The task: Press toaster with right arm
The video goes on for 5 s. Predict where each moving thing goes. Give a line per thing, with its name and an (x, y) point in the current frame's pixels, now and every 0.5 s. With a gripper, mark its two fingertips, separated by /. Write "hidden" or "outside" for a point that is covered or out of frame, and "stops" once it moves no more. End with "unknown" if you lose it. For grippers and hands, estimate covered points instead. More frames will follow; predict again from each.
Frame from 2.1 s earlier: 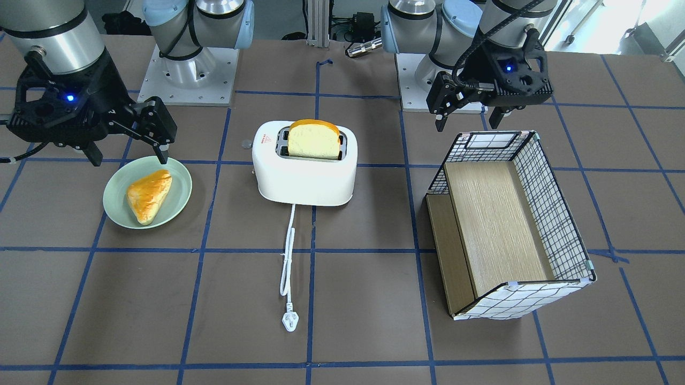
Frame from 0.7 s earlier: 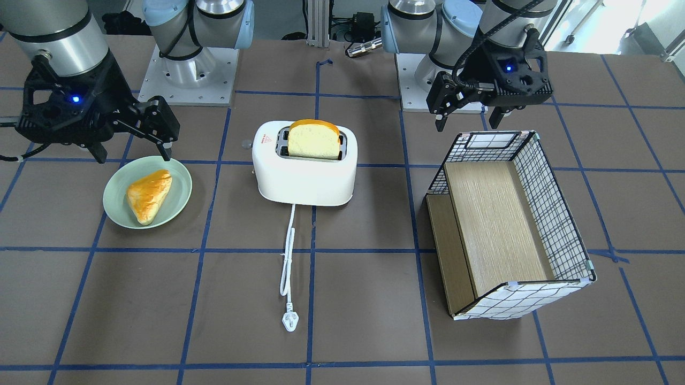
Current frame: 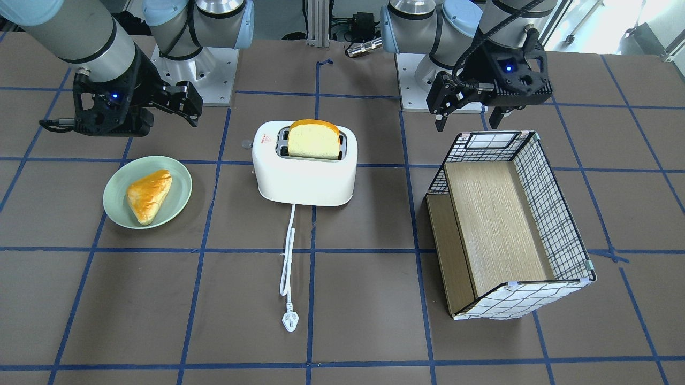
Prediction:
robot's right gripper: (194, 122)/(152, 122) (204, 117)/(198, 117) (205, 112)/(205, 112) (228, 114)/(228, 114) (241, 122)/(241, 122) (238, 137)/(238, 137) (242, 147)/(241, 147) (242, 146)/(241, 146) (244, 138)/(244, 138) stops

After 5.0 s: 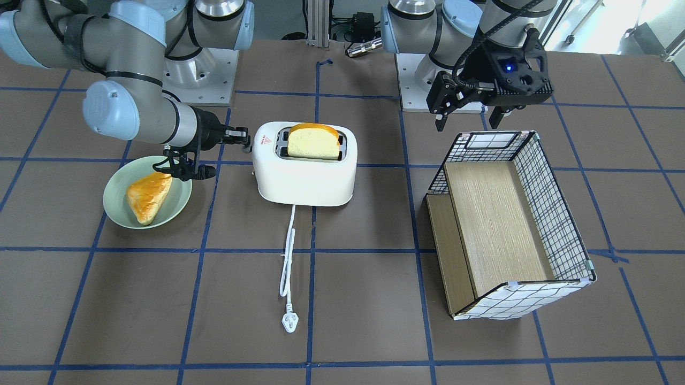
robot's right gripper: (248, 140)/(248, 140) (248, 148)/(248, 148) (251, 155)/(251, 155) (249, 159)/(249, 159) (246, 162)/(246, 162) (240, 157)/(240, 157) (228, 152)/(228, 152) (204, 151)/(194, 150) (183, 155)/(146, 155) (153, 168)/(106, 169) (162, 161)/(111, 163)

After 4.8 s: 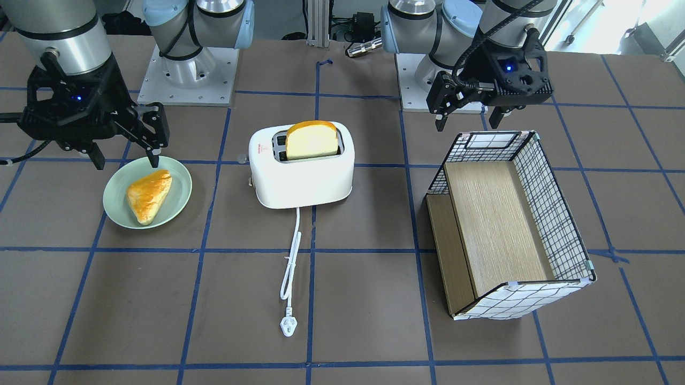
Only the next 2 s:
robot's right gripper: (154, 164)/(104, 165) (174, 148)/(113, 149) (182, 135)/(123, 137) (184, 133)/(125, 135) (178, 133)/(118, 133)

